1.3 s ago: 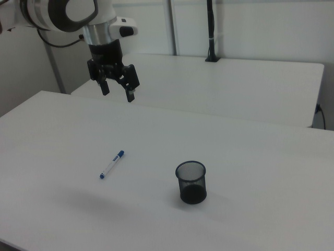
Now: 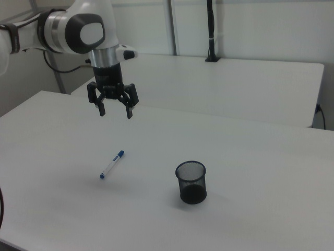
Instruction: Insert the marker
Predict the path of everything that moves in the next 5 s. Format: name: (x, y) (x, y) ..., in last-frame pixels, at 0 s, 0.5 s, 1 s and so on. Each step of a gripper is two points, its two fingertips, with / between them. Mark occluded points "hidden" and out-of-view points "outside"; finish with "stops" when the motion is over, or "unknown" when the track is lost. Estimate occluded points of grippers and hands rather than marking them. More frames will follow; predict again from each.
blue and white marker: (112, 164) (112, 164) (112, 164) (112, 164) (114, 162) (141, 157) (169, 152) (191, 152) (193, 164) (193, 174) (193, 177)
gripper: (129, 118)/(105, 116) (127, 135)/(108, 131) (130, 153)/(114, 149) (122, 158)/(115, 156) (123, 154)/(120, 153) (153, 123)/(150, 122) (183, 123)/(178, 122) (202, 136)/(197, 135) (203, 148)/(197, 147) (210, 146)/(187, 141) (191, 133)/(163, 125)

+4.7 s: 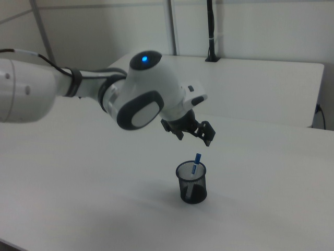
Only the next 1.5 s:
gripper: (208, 144)/(183, 138) (179, 126)/(150, 117) (138, 105)/(114, 92) (128, 102)/(106, 95)

